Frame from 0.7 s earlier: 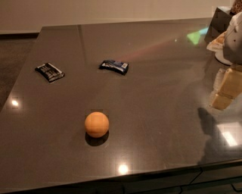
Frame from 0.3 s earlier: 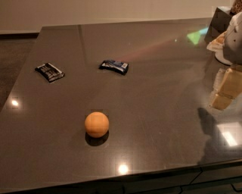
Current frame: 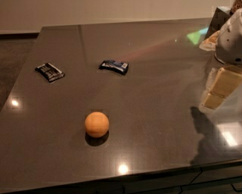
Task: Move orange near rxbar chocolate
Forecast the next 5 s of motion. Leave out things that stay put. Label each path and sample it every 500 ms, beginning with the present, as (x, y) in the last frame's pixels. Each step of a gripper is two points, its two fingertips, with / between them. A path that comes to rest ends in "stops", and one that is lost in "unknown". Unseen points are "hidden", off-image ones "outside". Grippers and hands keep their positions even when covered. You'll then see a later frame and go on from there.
orange: (97, 125) (97, 125) (97, 125) (97, 125) (97, 125) (97, 125) (97, 125) (96, 122) (92, 113) (74, 98) (51, 91)
robot gripper: (204, 110)/(200, 47) (175, 116)/(171, 51) (146, 128)/(142, 64) (121, 142)/(117, 78) (106, 151)/(103, 88) (99, 156)/(97, 94) (97, 148)/(95, 103) (94, 137)/(93, 108) (90, 128)/(90, 100) (71, 113)/(73, 86) (47, 105)/(50, 80)

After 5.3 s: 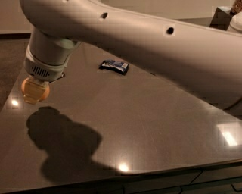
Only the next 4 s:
orange: (36, 89) (37, 88) (46, 83) (58, 76) (60, 75) (59, 76) (59, 77) (57, 75) (57, 75)
robot gripper: (31, 102)/(35, 79) (31, 101)/(36, 78) (40, 95)/(45, 74) (53, 87)/(58, 69) (54, 84)/(59, 67) (53, 85)/(58, 68) (54, 85)/(58, 69) (53, 84)/(57, 67) (47, 89)/(55, 59)

